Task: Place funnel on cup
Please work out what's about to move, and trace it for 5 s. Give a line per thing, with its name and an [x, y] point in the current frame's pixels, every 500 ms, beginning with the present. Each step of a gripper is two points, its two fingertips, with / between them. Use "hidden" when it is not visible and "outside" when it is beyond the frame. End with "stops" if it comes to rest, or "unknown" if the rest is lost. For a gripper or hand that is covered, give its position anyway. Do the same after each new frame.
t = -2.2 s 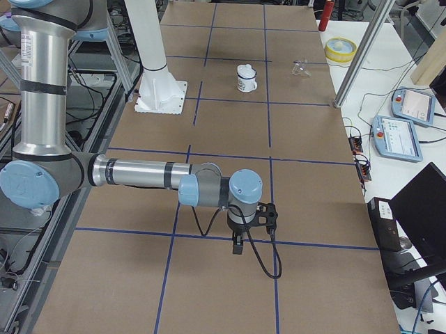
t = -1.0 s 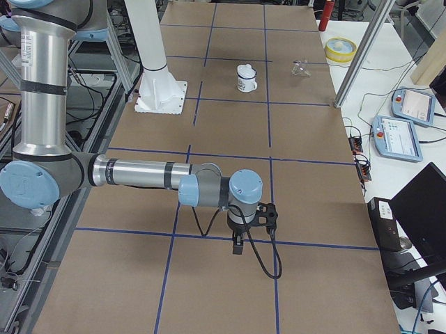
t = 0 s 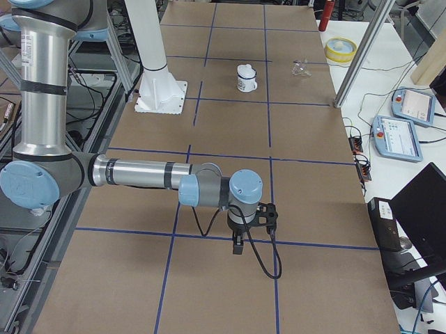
robot's left gripper: outside/[277, 4] [265, 33]/[267, 38] [255, 56]/[258, 64] [249, 62]/[252, 70] [249, 63]/[252, 71] [247, 65]/[249, 72] [246, 66]/[248, 73] [246, 68]/[247, 71] [251, 51]/[252, 54] [249, 46]/[250, 49] [240, 62]/[242, 65]

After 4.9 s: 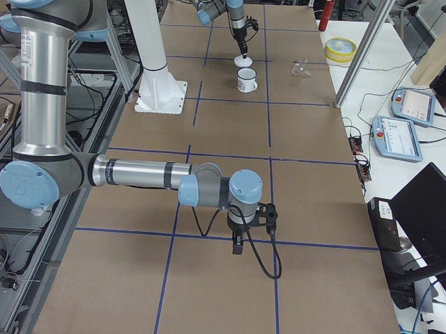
white cup lid with knob: [243, 61] [240, 68] [238, 72] stops
robot's left gripper: [242, 58]/[244, 61] [237, 68]/[239, 71] [237, 67]/[238, 72] [245, 53]/[246, 61] [267, 42]/[271, 47] [289, 47]/[299, 45] [294, 59]/[305, 53] [295, 64]/[305, 59] [298, 65]/[305, 62] [302, 65]/[304, 64] [307, 59]/[308, 59]

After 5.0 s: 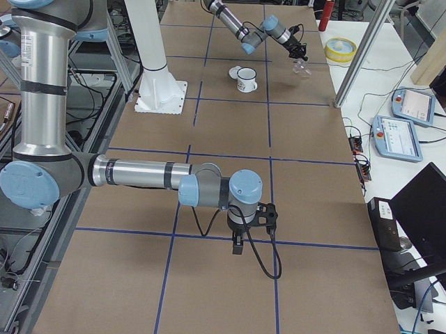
clear funnel: [301, 68] [295, 54] [278, 50] [256, 52] [248, 56] [246, 62] [245, 67] [245, 70] stops
robot's left gripper: [307, 59]/[308, 59] [303, 49]/[303, 48] [276, 39]/[276, 39] [256, 52]/[257, 53] [255, 66]/[255, 66] [252, 73]/[252, 73] [248, 76]/[248, 77] [248, 77]/[248, 77] [248, 77]/[249, 78] [248, 72]/[252, 80] [253, 45]/[256, 54]

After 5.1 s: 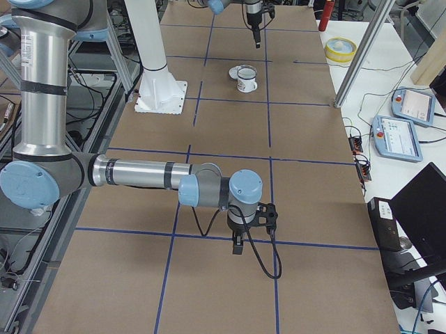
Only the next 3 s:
robot's left gripper: [258, 35]/[259, 43] outside/[266, 6] outside outside outside outside outside

